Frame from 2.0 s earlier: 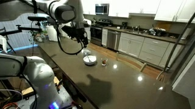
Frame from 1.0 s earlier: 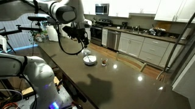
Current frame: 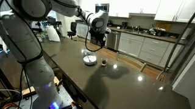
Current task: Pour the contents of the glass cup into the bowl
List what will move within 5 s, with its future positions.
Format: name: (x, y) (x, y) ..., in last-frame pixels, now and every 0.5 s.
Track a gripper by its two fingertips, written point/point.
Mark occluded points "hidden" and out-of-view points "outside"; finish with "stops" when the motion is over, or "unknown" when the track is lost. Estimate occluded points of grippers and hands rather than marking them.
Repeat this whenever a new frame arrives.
gripper: (101, 48)/(97, 44) (105, 51)/(102, 47) (105, 51)/(102, 47) (104, 54)/(103, 50) (105, 58)/(106, 54) (107, 60)/(108, 56) (107, 62)/(108, 58) (106, 63)/(109, 60) (105, 63)/(108, 60) stops

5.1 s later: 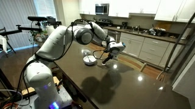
small glass cup: (104, 62) (104, 62) (104, 62) (104, 62) (104, 62) (104, 61) (105, 61) (104, 59) (104, 56) (102, 54) (100, 55)
gripper: (103, 63)/(107, 61) (103, 64)/(107, 61) (103, 63)/(107, 61) (103, 63)/(107, 61) (102, 63)/(106, 61) (103, 63)/(106, 62) (103, 63)/(106, 61) (103, 60)/(106, 58) (103, 57)/(106, 55) (101, 57)/(104, 55) (99, 57)/(102, 55)

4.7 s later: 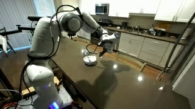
small glass cup: (101, 54) (100, 55) (97, 55) (97, 55) (98, 54) (98, 54) (99, 54) (99, 53) (98, 53) (97, 53) (100, 53)
gripper: (100, 57)/(102, 55) (99, 57)/(101, 55) (97, 58)/(99, 54) (98, 57)/(99, 54) (99, 57)/(100, 53) (99, 57)/(100, 53) (99, 56)/(100, 53) (100, 56)/(101, 52) (98, 55)/(99, 51) (98, 55)/(99, 51) (102, 54)/(103, 50)

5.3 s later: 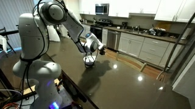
small glass cup: (103, 52) (103, 52) (103, 52) (102, 53) (102, 53) (101, 53) (100, 52) (99, 51) (98, 51) (97, 50) (96, 48)
gripper: (104, 54)/(104, 50) (104, 54)/(104, 50) (104, 54)/(104, 50) (104, 54)/(104, 50) (104, 55)/(104, 51) (102, 55)/(102, 51) (102, 54)/(102, 50) (101, 53)/(101, 49) (100, 53)/(100, 49) (99, 51)/(99, 47) (98, 49)/(97, 45)

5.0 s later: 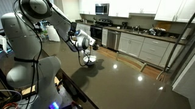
small glass cup: (96, 48) (95, 45) (95, 44) (95, 44) (95, 44) (95, 47) (91, 50) (92, 50) (92, 48) (94, 47) (96, 46)
gripper: (98, 49)/(97, 45) (96, 47)/(95, 43) (97, 46)/(96, 41) (96, 45)/(95, 41) (96, 46)/(96, 41) (97, 49)/(96, 44) (93, 52)/(92, 48) (93, 52)/(93, 48) (94, 50)/(93, 46) (95, 49)/(94, 45) (98, 47)/(97, 44)

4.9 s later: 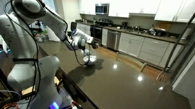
small glass cup: (96, 46) (97, 45) (97, 45) (95, 44) (93, 42) (93, 43) (92, 45) (93, 45) (93, 45) (93, 46) (92, 47)
gripper: (97, 48)/(96, 44) (98, 47)/(97, 43) (98, 47)/(97, 43) (98, 45)/(96, 42) (95, 44)/(93, 40) (95, 45)/(93, 41) (95, 46)/(93, 42) (95, 46)/(93, 42) (96, 46)/(94, 43) (95, 48)/(93, 44) (95, 49)/(93, 46)

